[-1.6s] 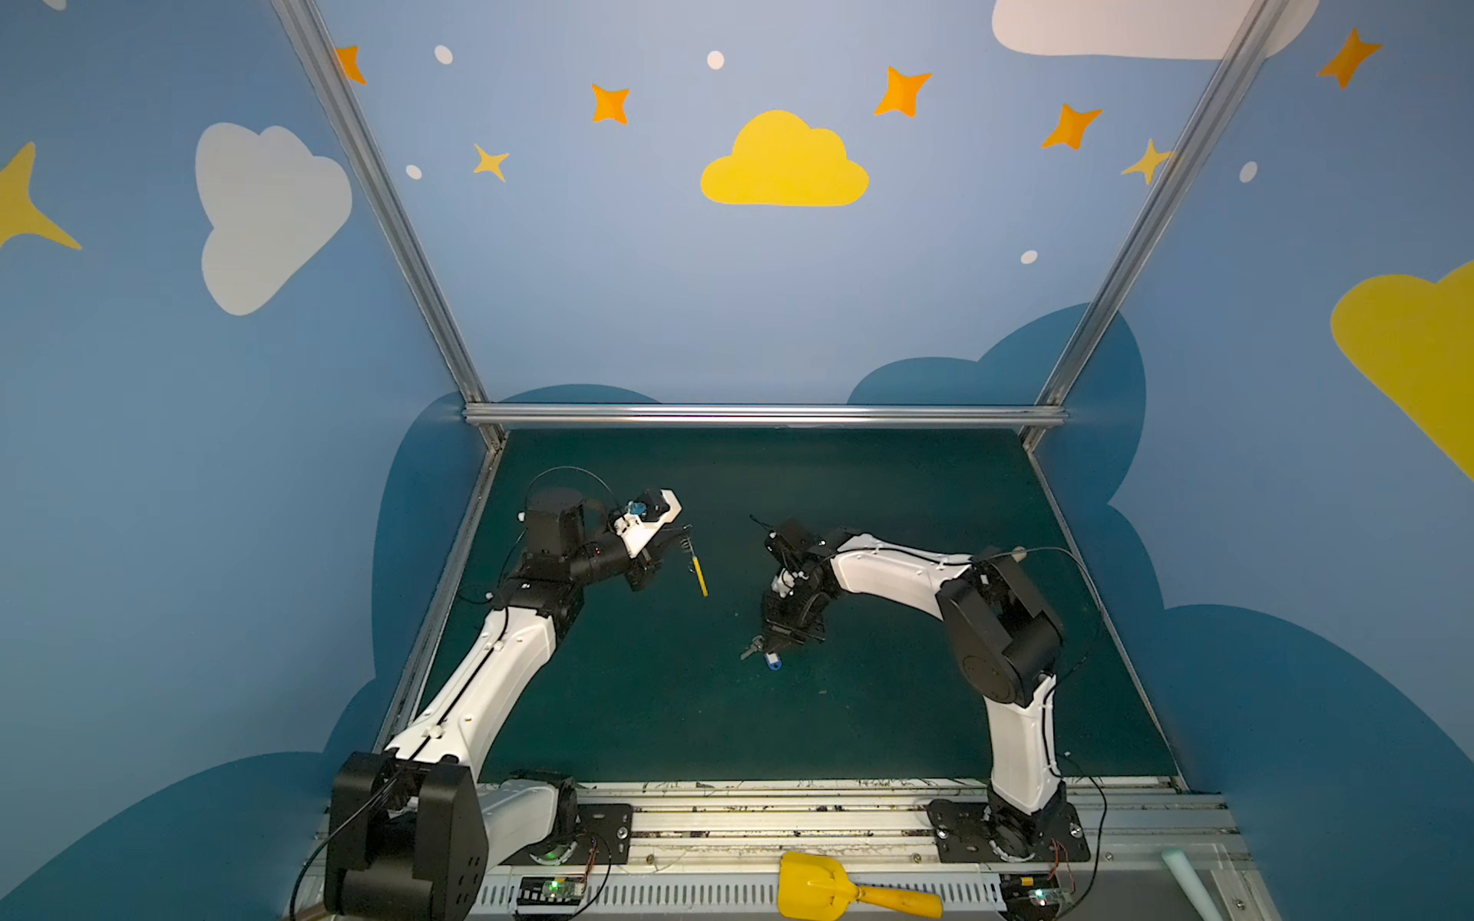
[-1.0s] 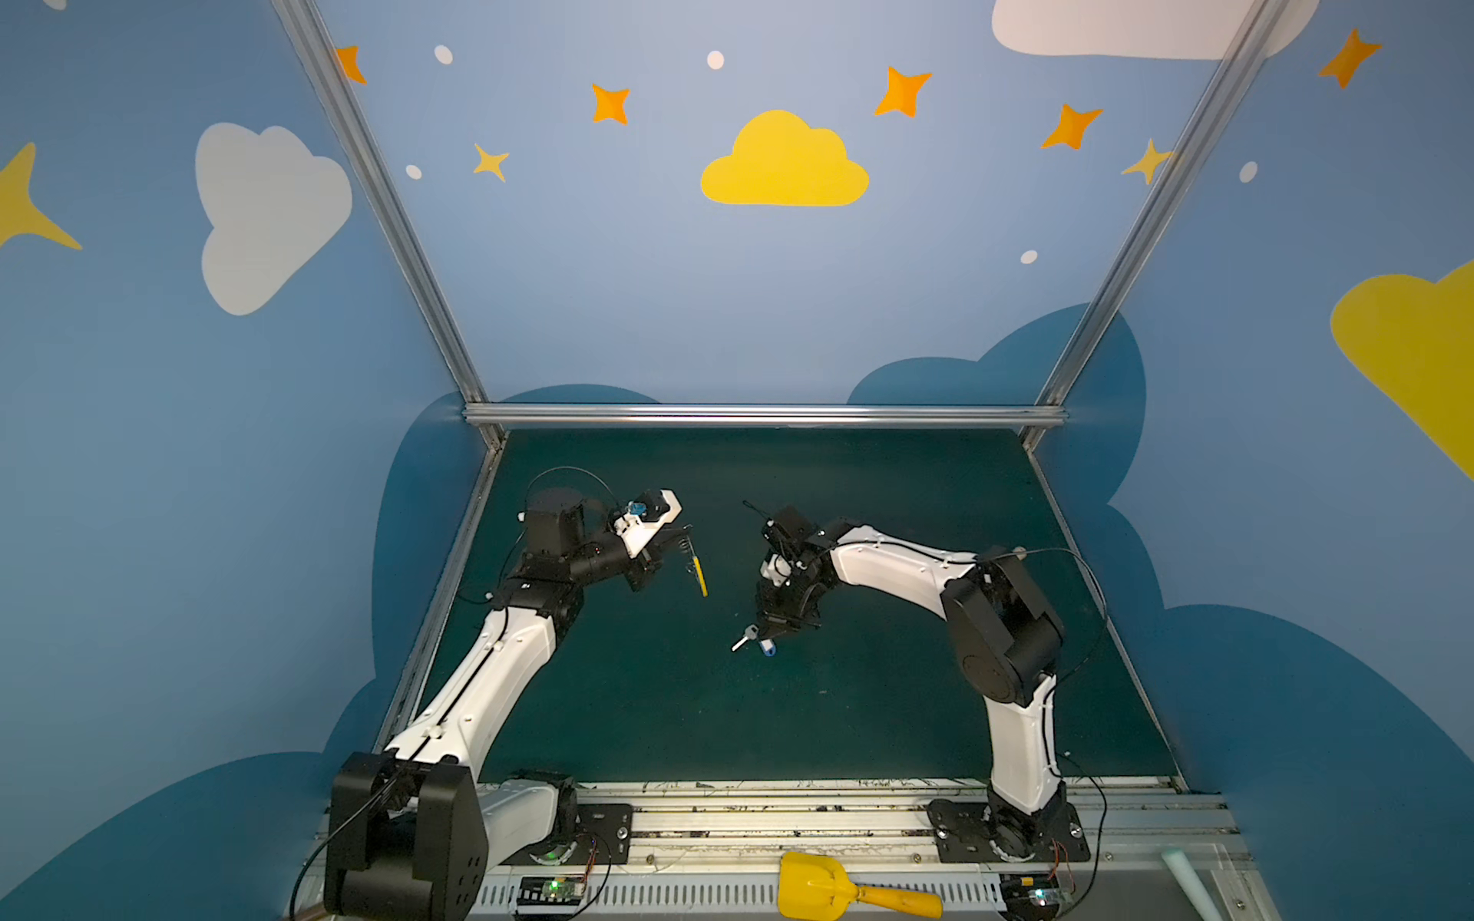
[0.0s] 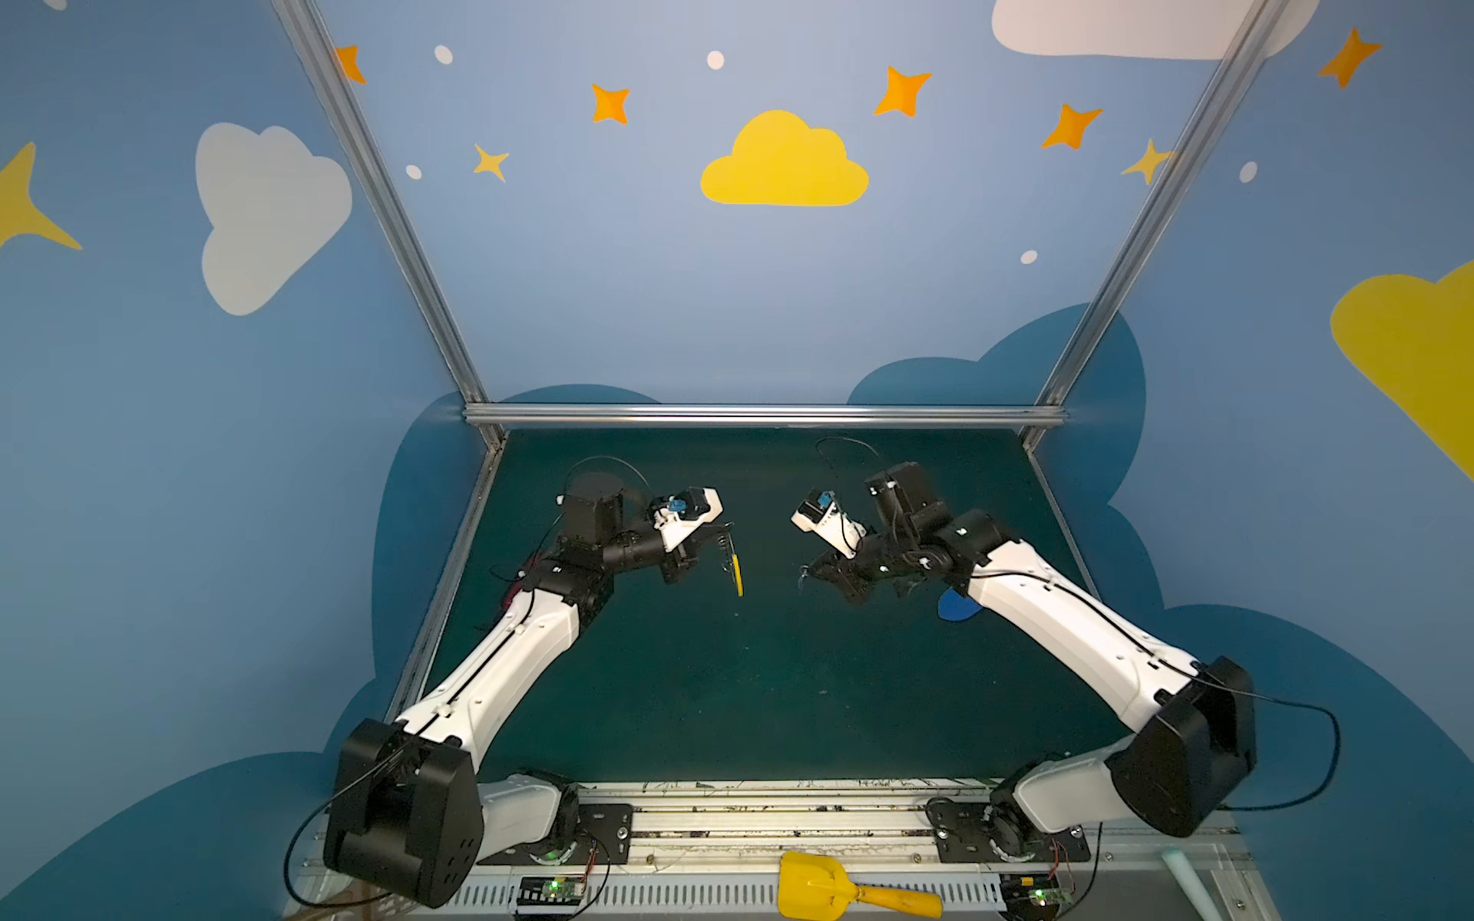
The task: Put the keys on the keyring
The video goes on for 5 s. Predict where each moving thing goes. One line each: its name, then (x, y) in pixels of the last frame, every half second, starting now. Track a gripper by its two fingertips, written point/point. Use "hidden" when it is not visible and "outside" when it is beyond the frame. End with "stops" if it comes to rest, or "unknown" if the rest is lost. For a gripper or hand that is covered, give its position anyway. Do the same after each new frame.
keyring with yellow handle: (730, 564) (756, 572) (778, 578) (783, 580) (784, 576) (785, 573) (788, 576) (785, 576) (762, 569) (739, 561) (726, 558)
key with blue tag: (804, 576) (801, 571) (800, 565) (801, 559) (798, 558) (795, 557) (796, 556) (795, 561) (788, 594) (780, 627) (778, 633)
left gripper: (728, 527)/(730, 534) (758, 536)/(759, 543) (784, 544)/(784, 551) (790, 548)/(790, 554) (789, 545)/(789, 552) (788, 543)/(788, 550) (789, 545)/(789, 552) (786, 544)/(786, 551) (765, 536)/(766, 543) (744, 529)/(746, 536) (724, 526)/(726, 533)
right gripper: (806, 569)/(808, 573) (805, 560)/(806, 566) (804, 551)/(804, 558) (803, 543)/(803, 550) (800, 542)/(800, 549) (797, 541)/(797, 548) (798, 540)/(799, 547) (798, 544)/(801, 551) (795, 569)/(800, 578) (791, 594)/(799, 605) (776, 600)/(787, 609)

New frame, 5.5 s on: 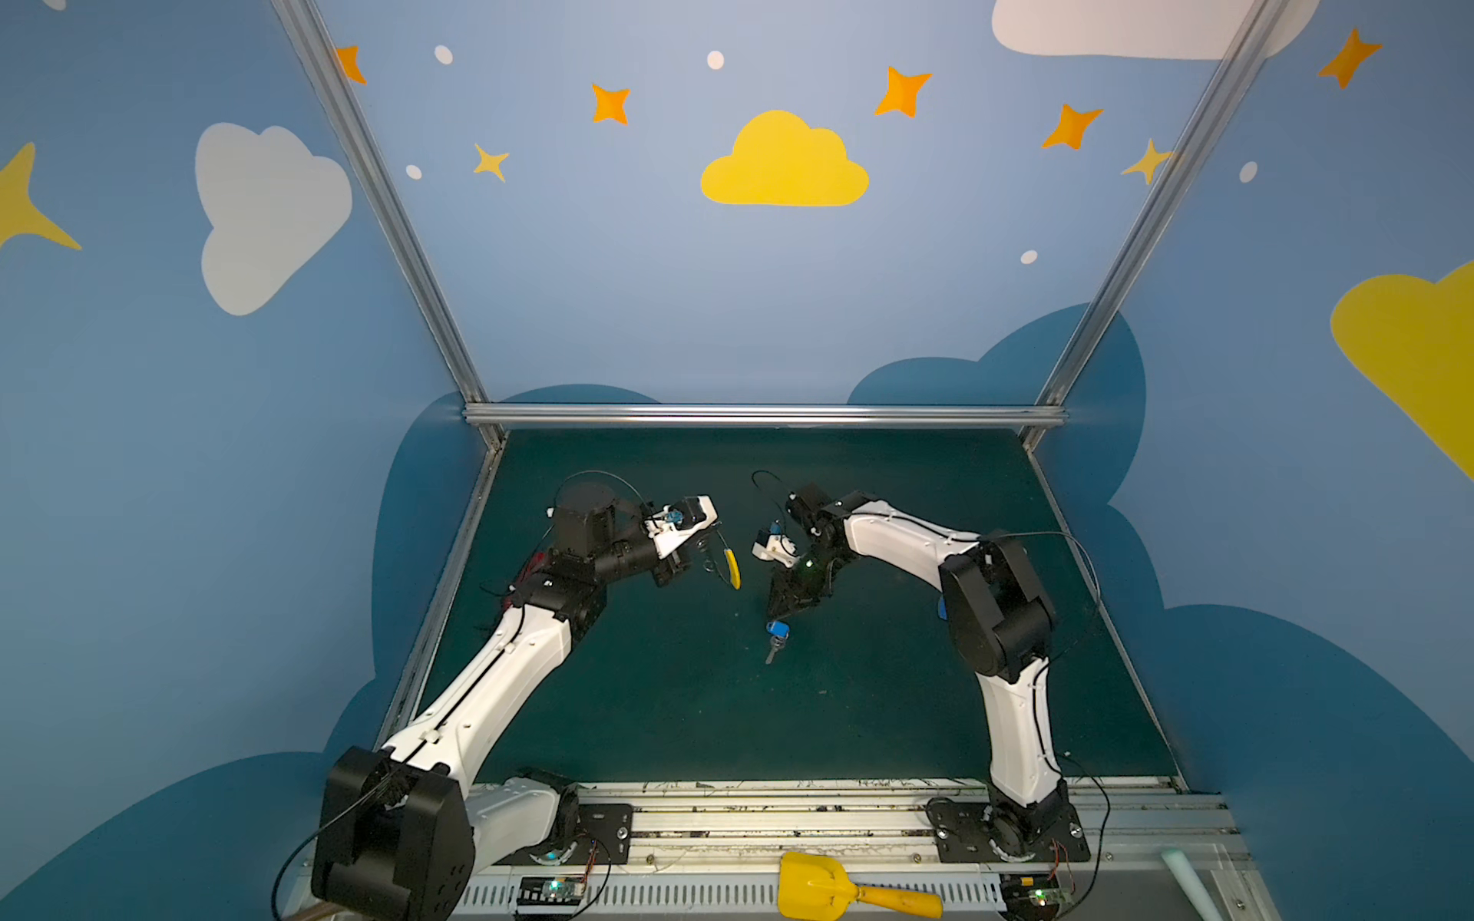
keyring with yellow handle: (721, 560) (720, 561) (719, 562) (712, 562) (704, 562) (699, 562) stops
left gripper: (716, 525)/(719, 532) (715, 527)/(718, 534) (714, 529)/(716, 536) (707, 530)/(709, 536) (698, 530)/(700, 536) (692, 530)/(694, 537) stops
right gripper: (767, 615)/(776, 619) (780, 622)/(790, 628) (793, 629)/(805, 636) (795, 634)/(807, 641) (791, 638)/(805, 645) (789, 639)/(802, 646) stops

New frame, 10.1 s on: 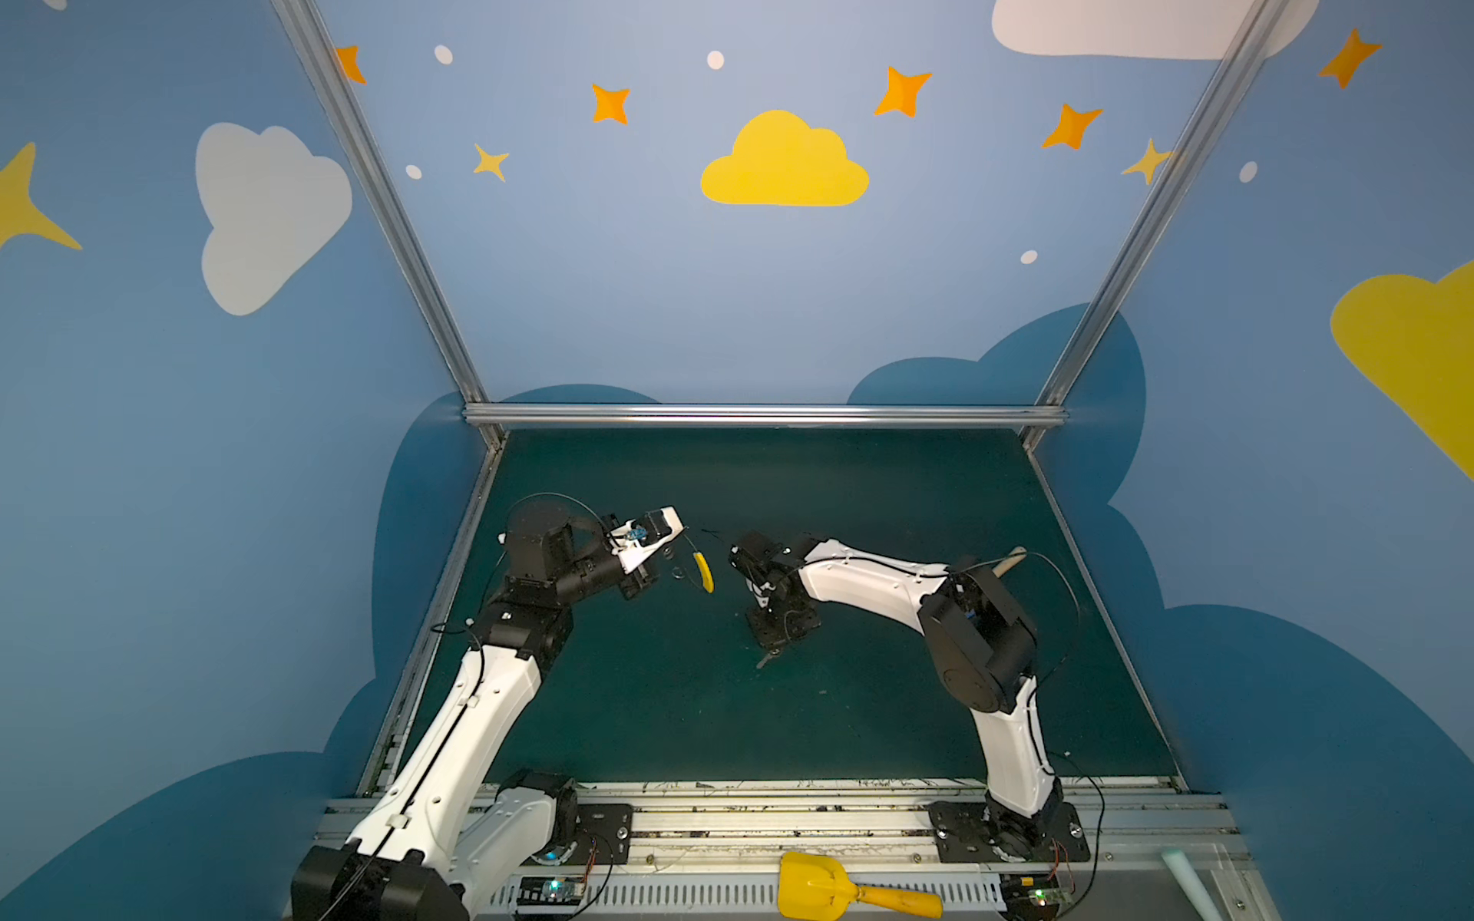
keyring with yellow handle: (691, 562) (691, 562) (691, 562) (691, 562) (691, 562) (694, 562) (720, 566) (752, 569) (775, 575) (797, 585) (800, 587)
key with blue tag: (767, 645) (767, 647) (775, 651) (773, 652) (771, 652) (776, 631) (794, 595) (807, 575) stops
left gripper: (682, 532)/(684, 539) (682, 532)/(684, 539) (682, 532)/(684, 539) (682, 532)/(684, 539) (682, 532)/(684, 539) (686, 530)/(688, 537) (715, 532)/(717, 539) (753, 533)/(754, 540) (778, 538)/(778, 545) (798, 548)/(798, 555) (801, 552)/(801, 559)
right gripper: (762, 645)/(774, 649) (762, 645)/(774, 649) (770, 650)/(781, 655) (775, 653)/(783, 656) (776, 654)/(783, 656) (780, 626)/(786, 630) (797, 587)/(800, 592) (809, 565)/(810, 571) (814, 558)/(814, 565) stops

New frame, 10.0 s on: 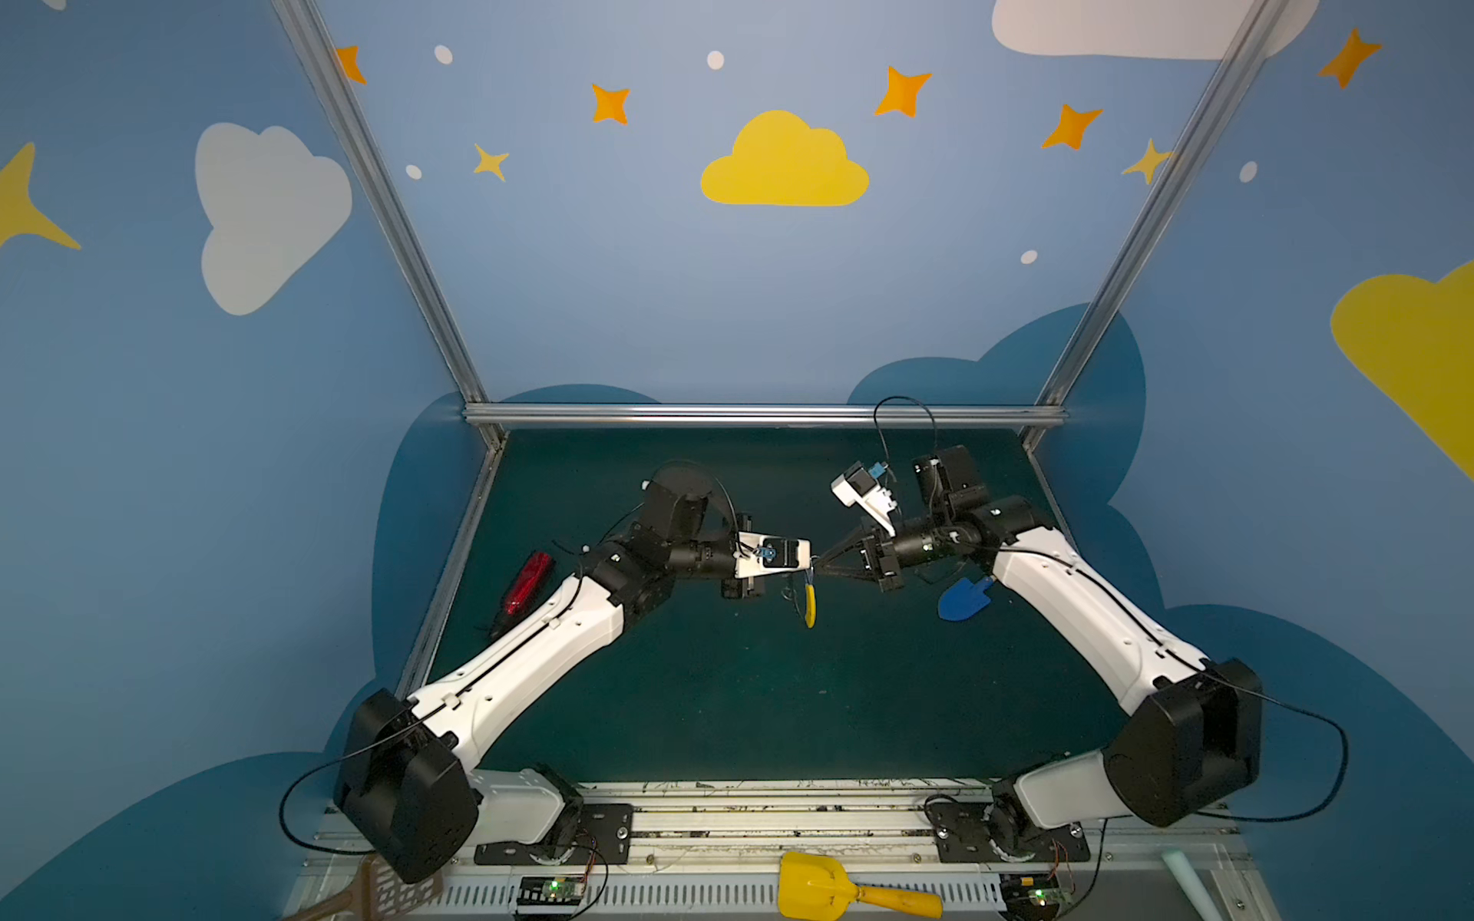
keyring with yellow handle: (801, 589) (804, 586) (806, 581) (812, 568) (810, 564) (808, 561) (812, 565) (813, 564) (815, 566) stops
left gripper: (804, 557)/(804, 564) (805, 551)/(805, 558) (808, 542)/(808, 549) (816, 530)/(816, 537) (816, 524)/(816, 531) (817, 521)/(817, 528) (818, 526)/(818, 533) (818, 525)/(818, 532) (819, 527)/(819, 534) (817, 532)/(815, 539) (813, 536)/(811, 543)
right gripper: (815, 560)/(815, 566) (819, 553)/(820, 564) (833, 539)/(835, 555) (829, 522)/(831, 544) (822, 516)/(824, 536) (823, 521)/(824, 532) (825, 529)/(825, 536) (822, 523)/(825, 541) (819, 526)/(821, 541) (821, 535)/(823, 546) (825, 543)/(827, 550)

